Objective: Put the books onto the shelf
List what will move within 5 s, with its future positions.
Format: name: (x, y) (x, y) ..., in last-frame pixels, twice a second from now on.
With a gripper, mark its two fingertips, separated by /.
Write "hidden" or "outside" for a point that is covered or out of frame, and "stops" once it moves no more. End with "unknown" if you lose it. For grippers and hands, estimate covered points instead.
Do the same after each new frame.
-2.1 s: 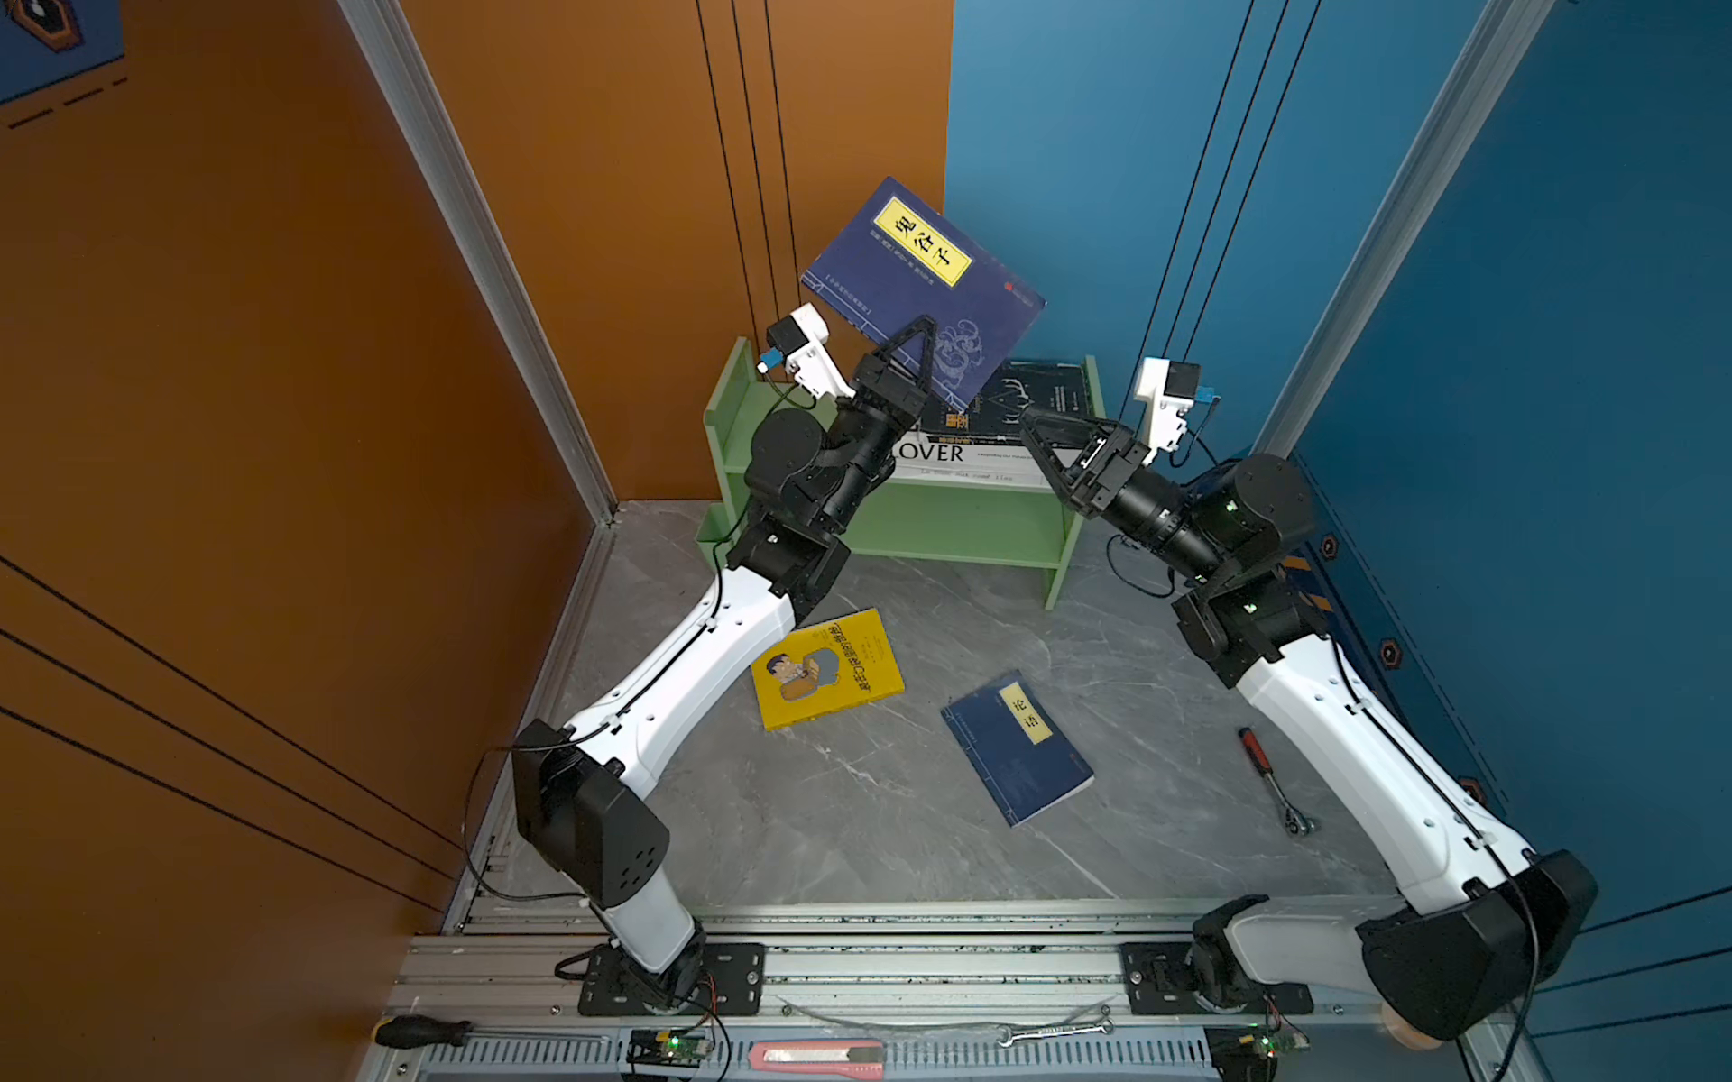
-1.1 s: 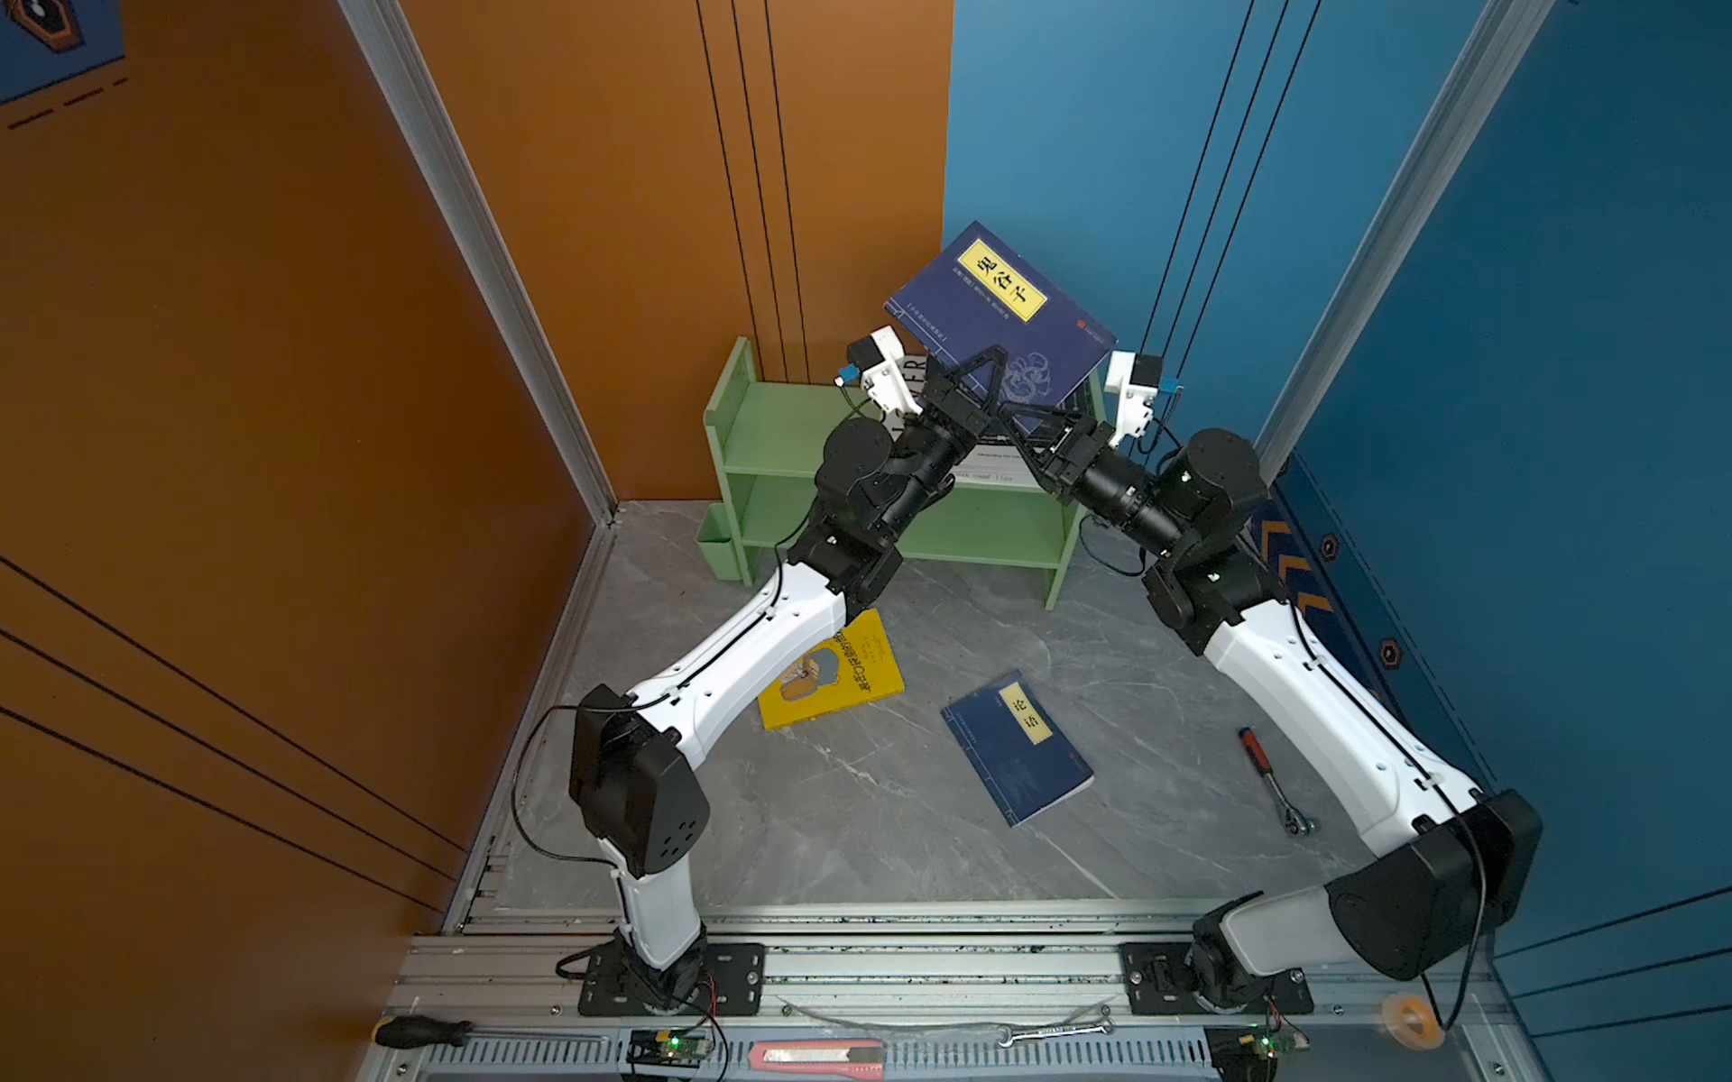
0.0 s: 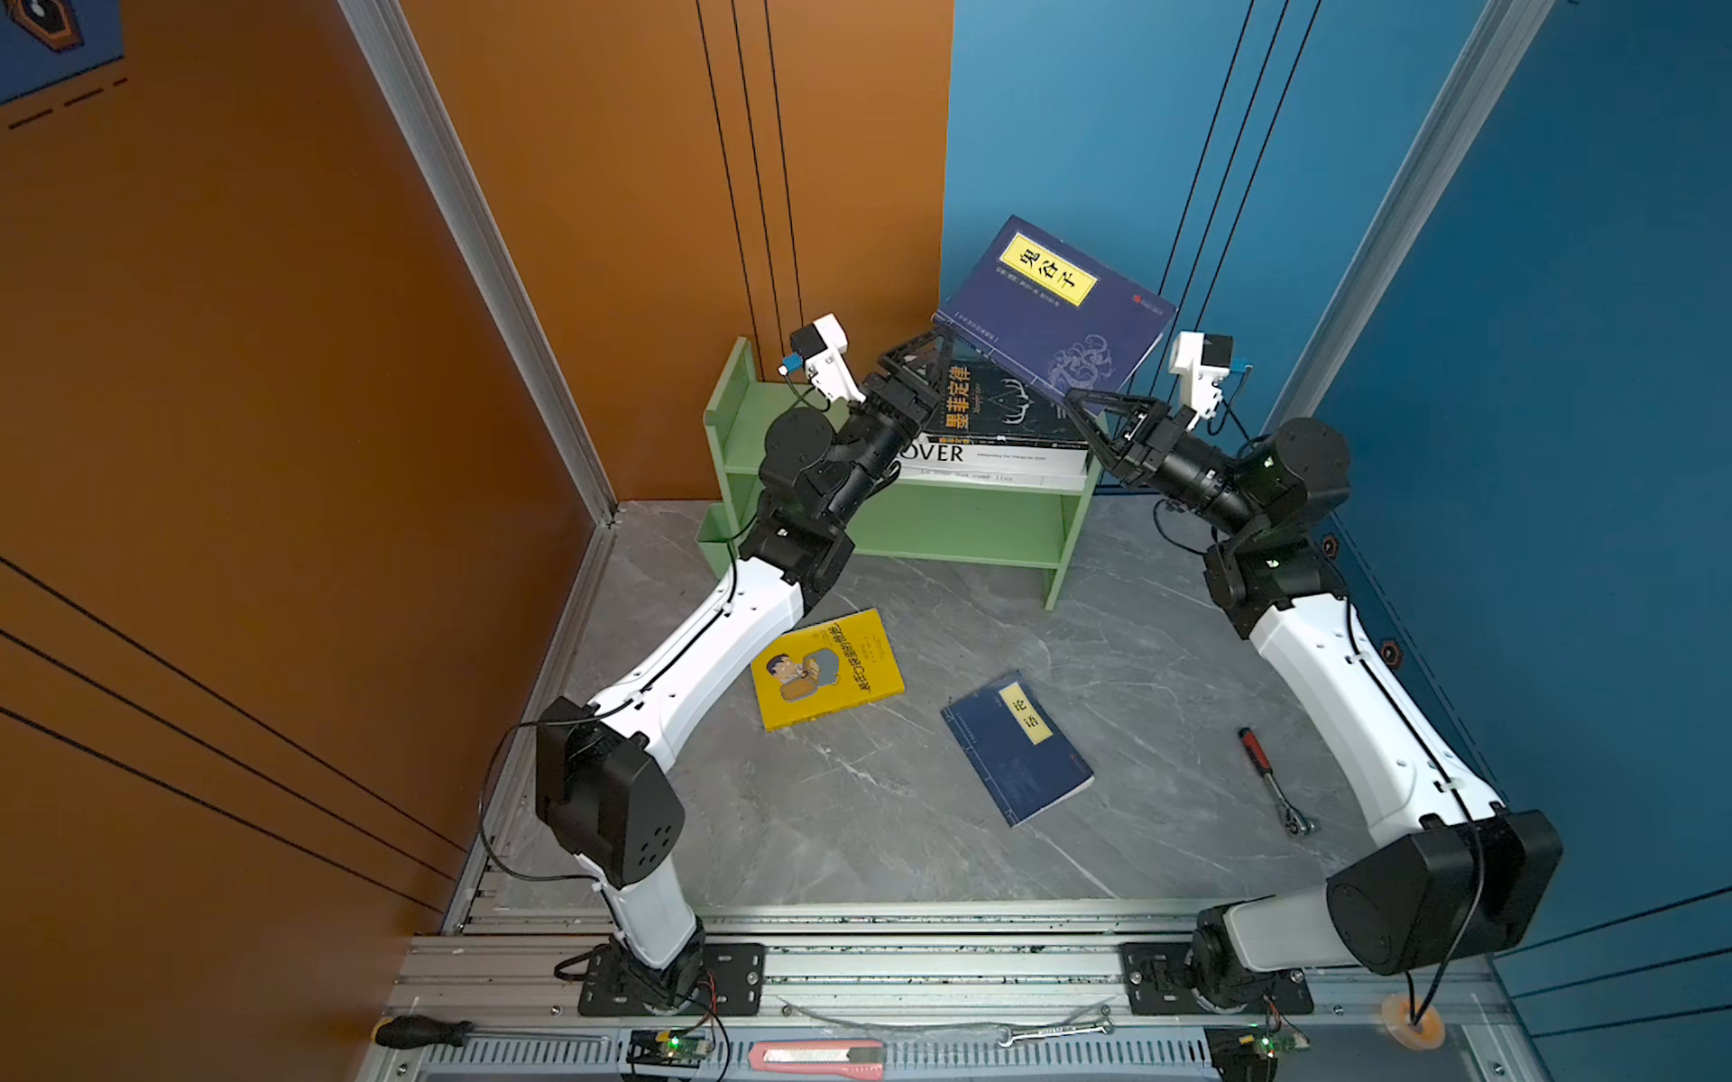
dark navy illustrated book: (1053, 319) (1040, 329) (1034, 325) (1014, 362) (1015, 380) (1016, 384) (1018, 386) (1018, 392) stops
robot's left gripper: (941, 352)/(953, 328) (952, 347)/(956, 338) (952, 337)/(953, 333) (962, 369)/(964, 364) (964, 392)/(966, 387) (966, 394)/(968, 388) (969, 398)/(971, 393) (971, 402)/(973, 397) (947, 423)/(968, 377) (863, 434)/(895, 388) (814, 497)/(864, 455)
robot's right gripper: (1068, 396)/(1067, 399) (1061, 409)/(1060, 412) (1065, 390)/(1064, 398) (1116, 366)/(1140, 391) (1102, 389)/(1136, 419) (1078, 397)/(1116, 426) (1078, 398)/(1116, 428) (1063, 415)/(1103, 441) (1073, 415)/(1116, 438) (1069, 410)/(1116, 433) (1098, 375)/(1151, 412)

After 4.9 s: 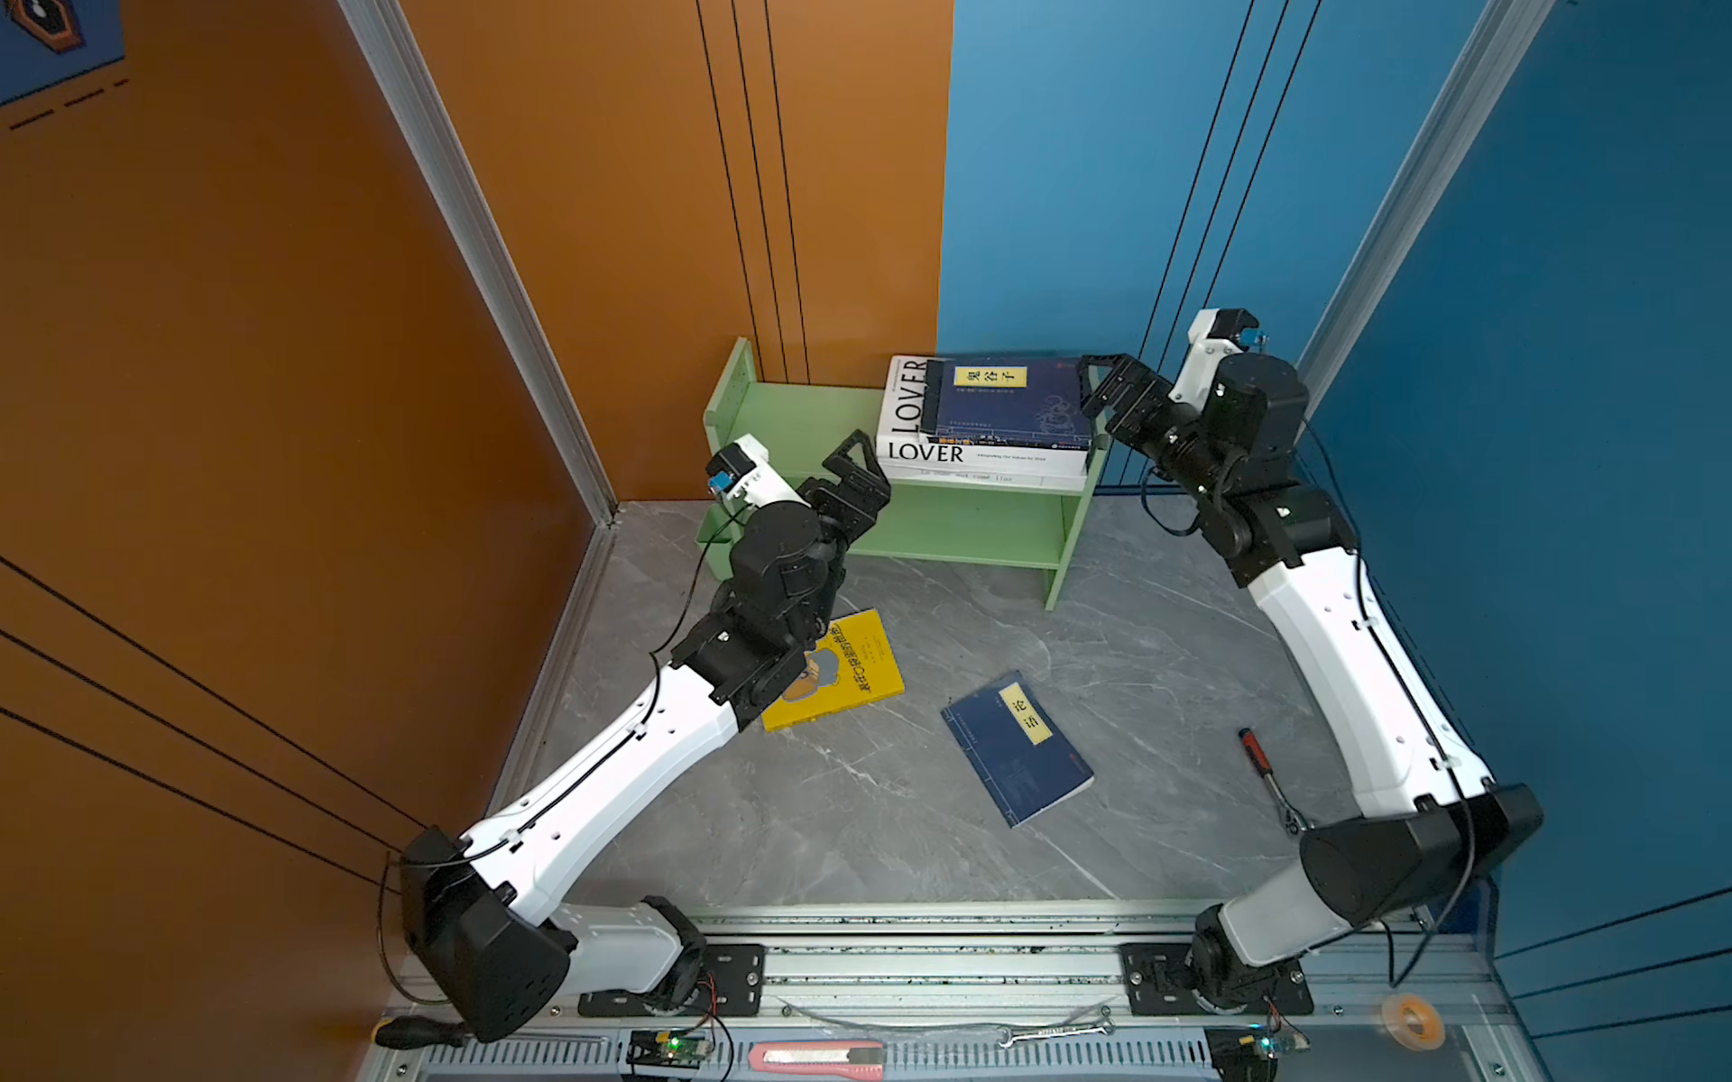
plain blue book with yellow label: (1018, 747) (1018, 747) (1018, 747) (1018, 747) (1017, 746) (1008, 742) (993, 733) (990, 726) (1016, 692) (1001, 599) (994, 450)
robot's left gripper: (819, 479)/(865, 436) (854, 588)/(917, 559) (931, 728)/(996, 709) (963, 758)/(1021, 731) (959, 769)/(1012, 737) (966, 757)/(1010, 728) (978, 735)/(1003, 716) (987, 728)/(993, 723) (1017, 690)/(1022, 688) (987, 592)/(993, 591) (967, 402)/(972, 400)
robot's right gripper: (1082, 362)/(1137, 396) (1111, 481)/(1163, 518) (1057, 646)/(1117, 670) (1037, 708)/(1085, 717) (1031, 729)/(1062, 733) (1026, 728)/(1049, 730) (1007, 726)/(1029, 729) (1005, 723)/(1026, 726) (1016, 626)/(1058, 640) (1122, 478)/(1157, 506) (1105, 426)/(1107, 459)

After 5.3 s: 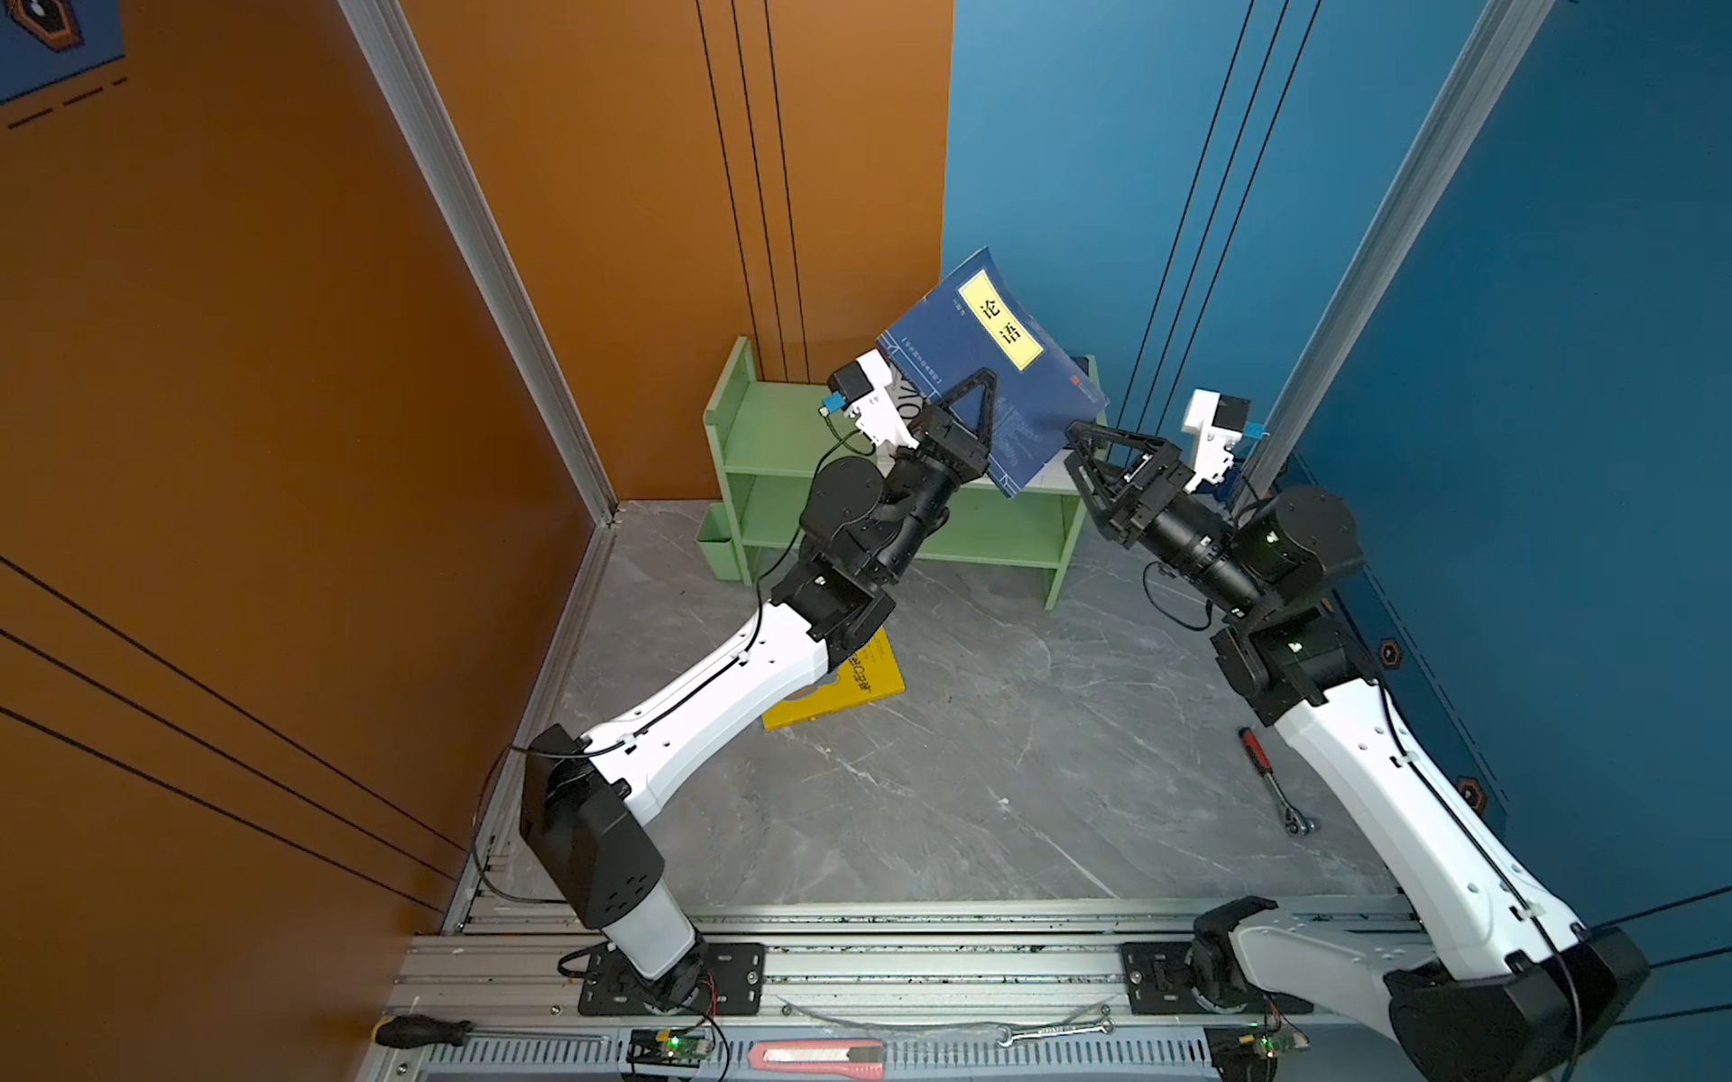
plain blue book with yellow label: (991, 371) (1003, 372) (1007, 373) (1039, 372) (1044, 385) (1020, 411) (1016, 412) (1019, 394) (1020, 381) stops
robot's left gripper: (988, 377)/(992, 374) (1002, 370)/(1004, 367) (1001, 376)/(1007, 367) (900, 419)/(928, 391) (913, 446)/(940, 426) (929, 448)/(944, 438) (929, 436)/(932, 434) (961, 421)/(964, 418) (971, 386)/(974, 382) stops
robot's right gripper: (1069, 428)/(1068, 458) (1032, 440)/(1029, 458) (1019, 440)/(1019, 444) (1078, 439)/(1078, 443) (1070, 456)/(1069, 458) (1046, 481)/(1046, 482) (1044, 481)/(1045, 483) (1097, 415)/(1142, 445) (1105, 410)/(1159, 444) (1105, 392)/(1154, 428) (1098, 392)/(1144, 429)

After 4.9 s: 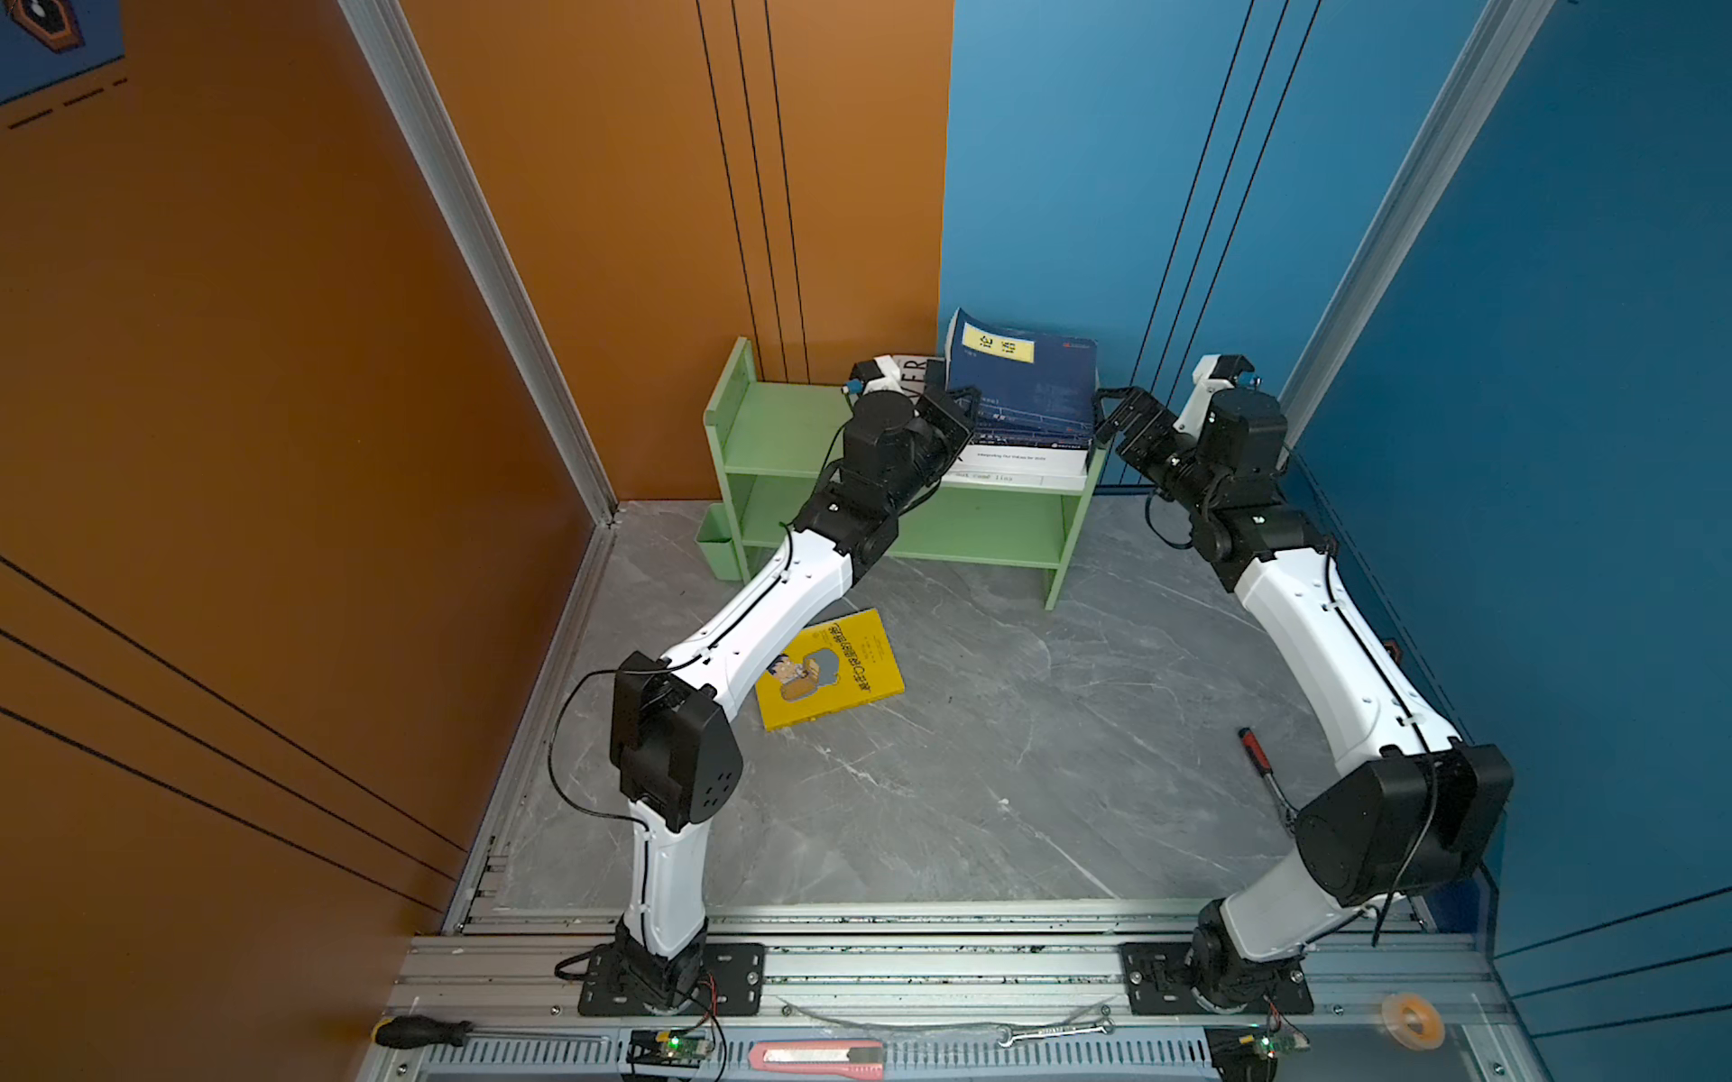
robot's left gripper: (972, 394)/(975, 389) (974, 397)/(977, 392) (971, 396)/(973, 391) (973, 398)/(975, 393) (957, 404)/(968, 387) (904, 398)/(917, 379) (862, 439)/(891, 416) (756, 583)/(804, 555) (735, 685)/(779, 649) (744, 685)/(782, 648) (750, 694)/(787, 657)
robot's right gripper: (1098, 394)/(1144, 431) (1088, 398)/(1134, 435) (1076, 404)/(1124, 438) (1075, 407)/(1124, 439) (1078, 408)/(1128, 437) (1076, 408)/(1126, 437) (1086, 385)/(1146, 407) (1083, 450)/(1144, 466) (1008, 600)/(1067, 611) (932, 639)/(990, 650) (867, 652)/(923, 661)

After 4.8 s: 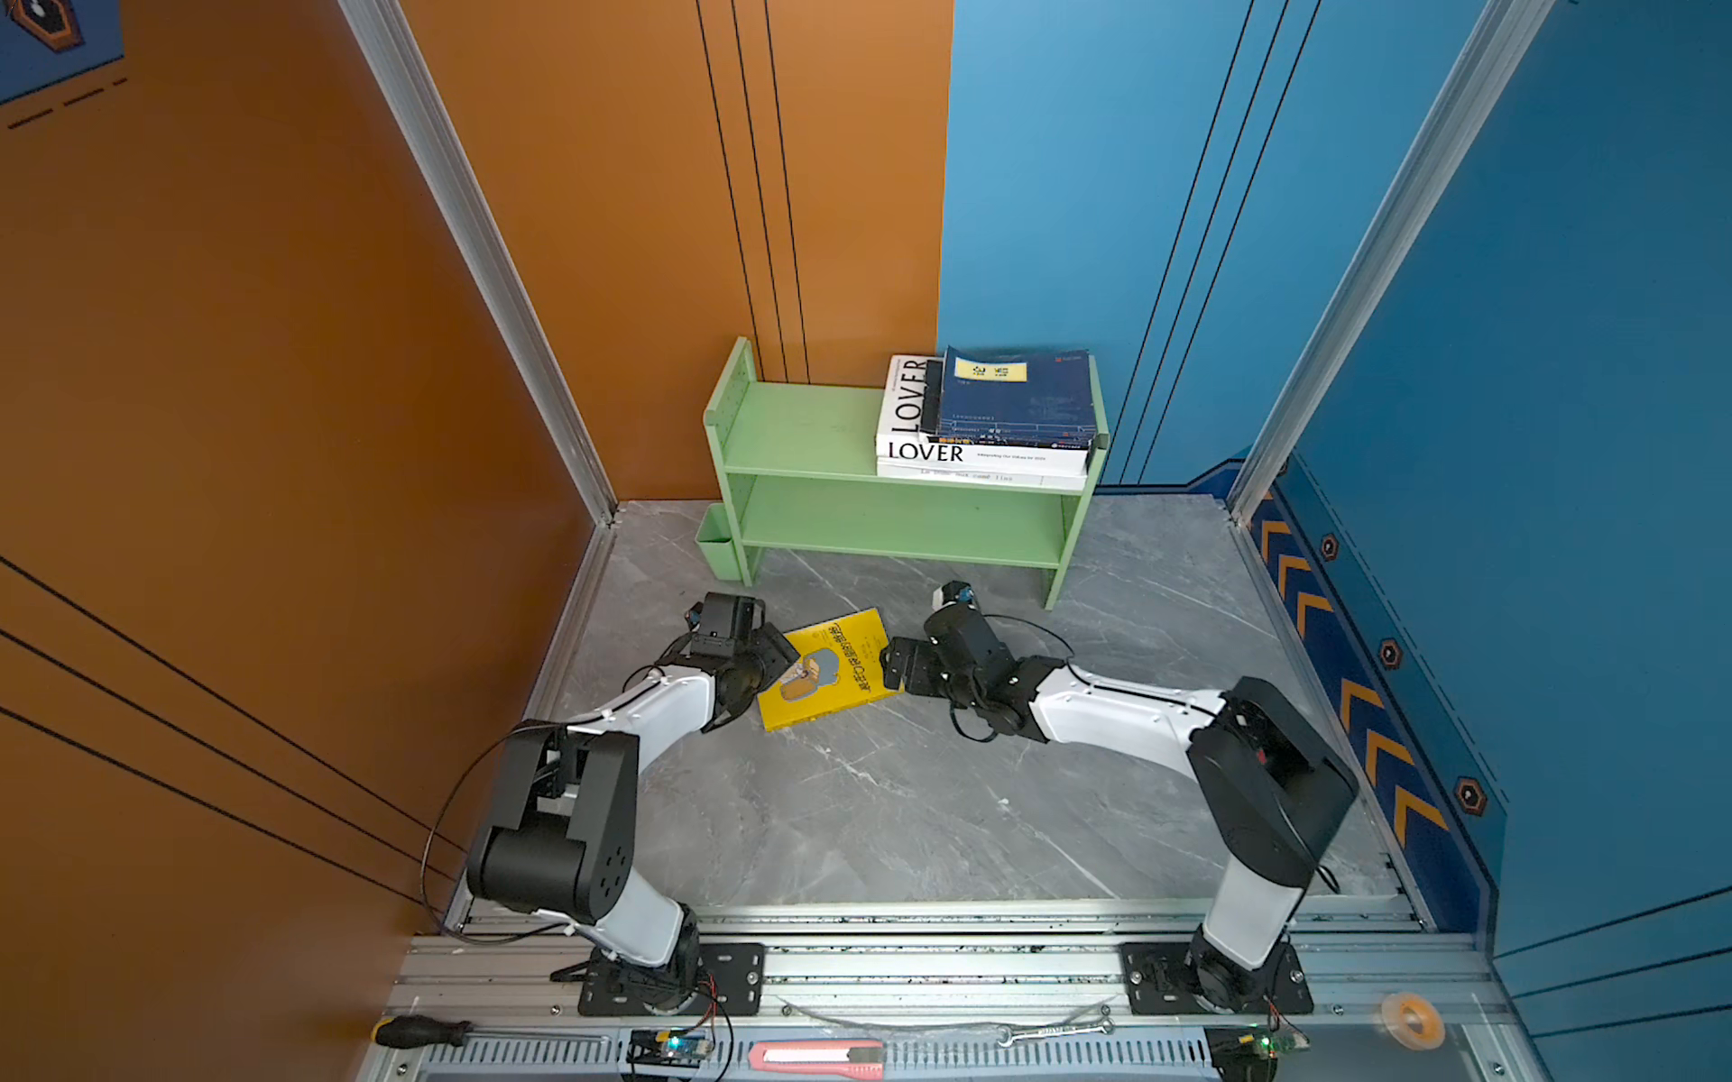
yellow cartoon book: (825, 668) (825, 668) (836, 663) (890, 682) (904, 703) (909, 703) (904, 705) (895, 693) (880, 681) stops
robot's left gripper: (751, 685)/(788, 649) (748, 695)/(786, 659) (767, 670)/(805, 639) (837, 659)/(877, 636) (827, 662)/(868, 631) (868, 749)/(903, 708) (881, 759)/(908, 715) (889, 744)/(913, 706) (916, 716)/(935, 690) (902, 725)/(915, 707) (897, 724)/(902, 717)
robot's right gripper: (883, 654)/(941, 663) (850, 658)/(907, 665) (854, 674)/(906, 679) (900, 719)/(956, 716) (954, 714)/(1010, 704) (937, 660)/(984, 660) (926, 669)/(965, 669) (909, 674)/(941, 671) (897, 682)/(927, 679) (897, 685)/(926, 682) (918, 650)/(961, 659)

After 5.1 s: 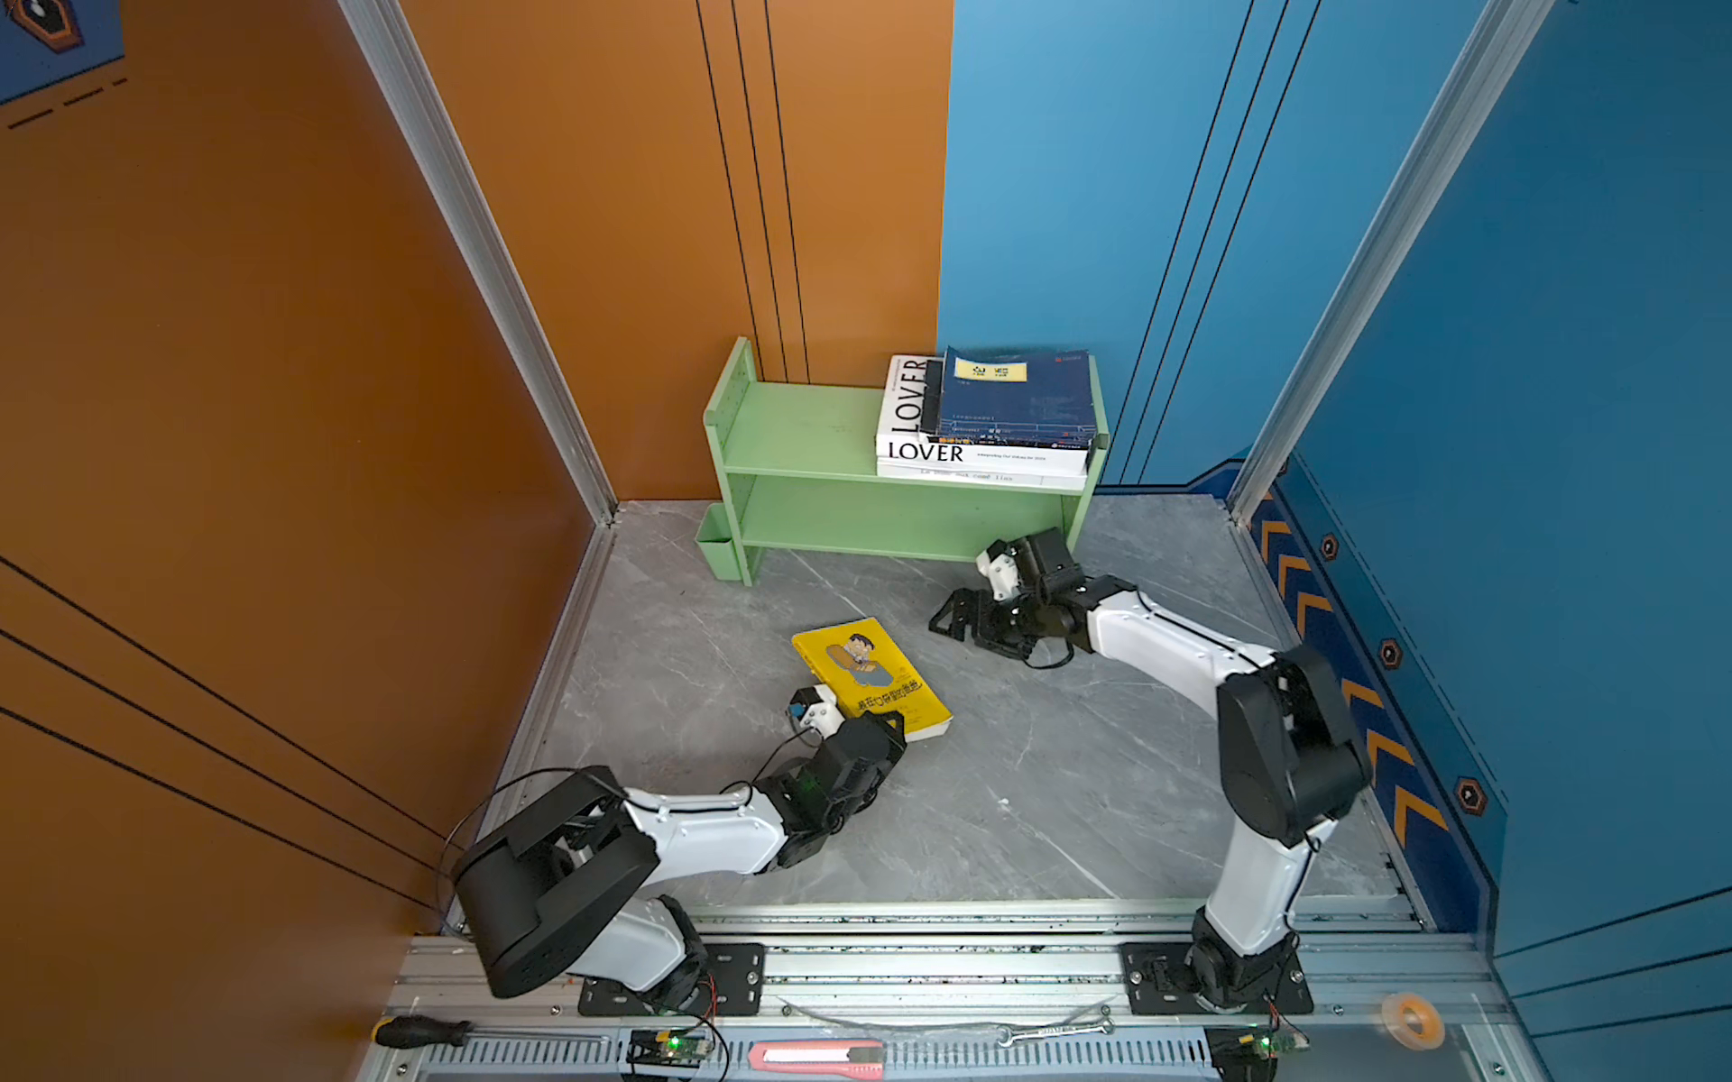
yellow cartoon book: (871, 682) (855, 627) (834, 592) (831, 573) (844, 568) (856, 578) (900, 573) (925, 556) stops
robot's left gripper: (895, 723)/(900, 716) (870, 659)/(875, 653) (856, 640)/(861, 634) (857, 619)/(860, 612) (873, 613)/(876, 606) (889, 609)/(892, 601) (867, 614)/(876, 583) (836, 616)/(844, 580) (858, 602)/(865, 572) (841, 585)/(846, 556) (856, 566)/(860, 550)
robot's right gripper: (931, 627)/(974, 642) (964, 577)/(985, 620) (939, 567)/(944, 614) (911, 594)/(920, 639) (895, 597)/(902, 633) (898, 586)/(899, 601) (943, 572)/(944, 580) (972, 550)/(971, 558) stops

